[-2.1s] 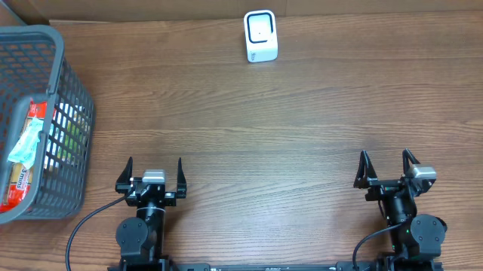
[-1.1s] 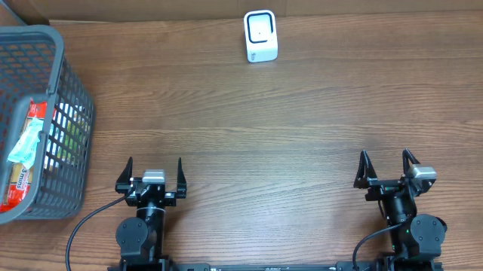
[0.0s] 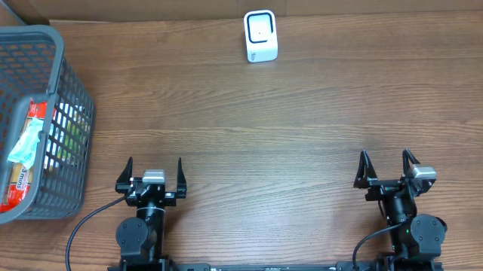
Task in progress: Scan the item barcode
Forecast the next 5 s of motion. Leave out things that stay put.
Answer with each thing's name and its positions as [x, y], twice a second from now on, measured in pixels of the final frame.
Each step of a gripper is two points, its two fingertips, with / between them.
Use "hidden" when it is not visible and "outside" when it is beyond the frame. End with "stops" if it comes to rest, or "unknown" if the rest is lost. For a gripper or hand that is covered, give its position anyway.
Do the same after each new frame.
left gripper: [131, 157]/[180, 157] [131, 157]/[180, 157] [131, 157]/[181, 158] [133, 151]/[186, 153] [136, 128]/[178, 138] [165, 101]/[162, 135] [88, 91]/[87, 119] [36, 103]/[33, 126] [24, 115]/[21, 137] [29, 120]/[37, 137] [22, 126]/[39, 137]
right gripper: [364, 151]/[407, 149] [363, 151]/[406, 149] [357, 152]/[400, 148] [349, 155]/[392, 143] [350, 141]/[394, 128] [346, 102]/[375, 113] [341, 90]/[356, 119] [338, 91]/[354, 117] stops

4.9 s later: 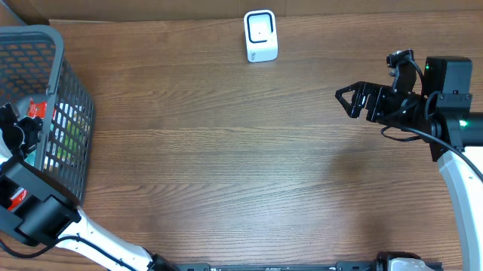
teal packet: [27, 143] [27, 143] [26, 141] [22, 133] [18, 125] [33, 86] [134, 87] [216, 129] [235, 147] stops
left gripper: [23, 126]/[39, 137] [21, 126]/[39, 135] [20, 126]/[37, 132] [16, 122]/[32, 128] [12, 119]/[28, 124] [30, 79]/[37, 92] [135, 78]/[139, 91] [213, 117]/[226, 120] [200, 96]/[219, 100] [114, 34]/[117, 60] [21, 92]/[12, 117]

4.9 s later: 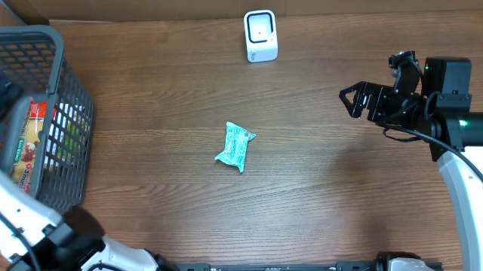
green and yellow pouch: [68, 137] [68, 137] [68, 137] [68, 137] [67, 136] [61, 133] [40, 120] [53, 111] [68, 109] stops
left gripper: [18, 87]/[11, 109] [35, 111]/[18, 147] [41, 117]/[39, 147] [56, 120]/[56, 145] [56, 122]/[58, 140] [51, 120]/[54, 132] [25, 105]/[29, 115] outside [22, 81]/[9, 104] [38, 85]/[26, 112] [53, 94]/[46, 120]

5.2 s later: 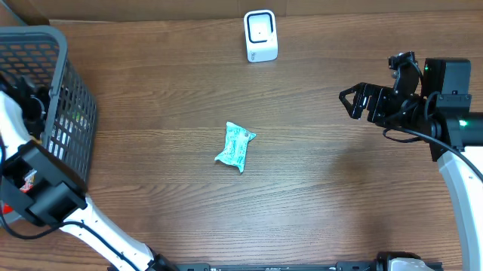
green and yellow pouch: [68, 109] [68, 109] [66, 109] [26, 59] [79, 41] [195, 90] [198, 108] [201, 126] [204, 140] stops
left gripper: [57, 98]/[53, 122] [60, 99]/[57, 119] [59, 104]/[59, 116] [21, 56]/[24, 67] [75, 37]/[77, 51] [184, 76]/[188, 91] [156, 75]/[162, 97] [127, 73]/[136, 102] [83, 81]/[89, 113] [27, 112]/[18, 139] [43, 125]/[29, 155]

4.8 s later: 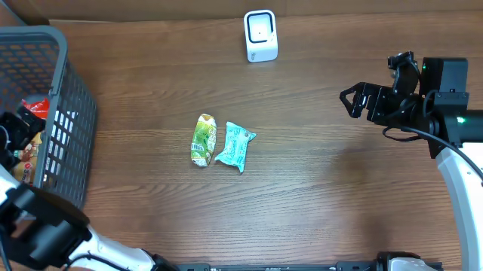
white tube with gold cap: [59, 146] [59, 146] [59, 146] [59, 146] [61, 143] [63, 139] stops
left gripper: [41, 120]/[24, 154] [46, 132]/[36, 156] [50, 132]/[42, 153] [54, 130]/[46, 148] [43, 107]/[39, 124] [29, 80]/[29, 96] [57, 47]/[59, 75] [29, 75]/[25, 95] [17, 101]/[14, 115] [30, 122]/[37, 134] [41, 135]/[57, 143]

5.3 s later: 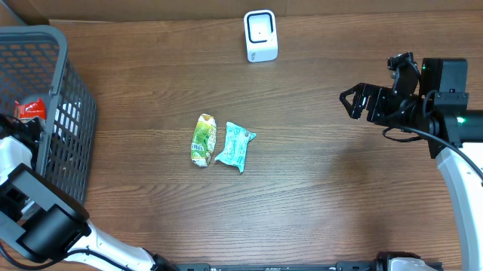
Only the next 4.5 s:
white tube with gold cap: [65, 137] [59, 134] [33, 114] [7, 91] [59, 58] [141, 89] [178, 125] [178, 134] [179, 144] [179, 148]
left gripper: [47, 137]/[66, 142] [47, 131]/[64, 132] [24, 120]/[41, 117] [2, 103]/[17, 97] [53, 76]/[70, 70] [131, 100]/[149, 99] [141, 110]/[156, 117] [102, 89]/[114, 105] [62, 68]/[73, 92] [23, 88]/[23, 110]

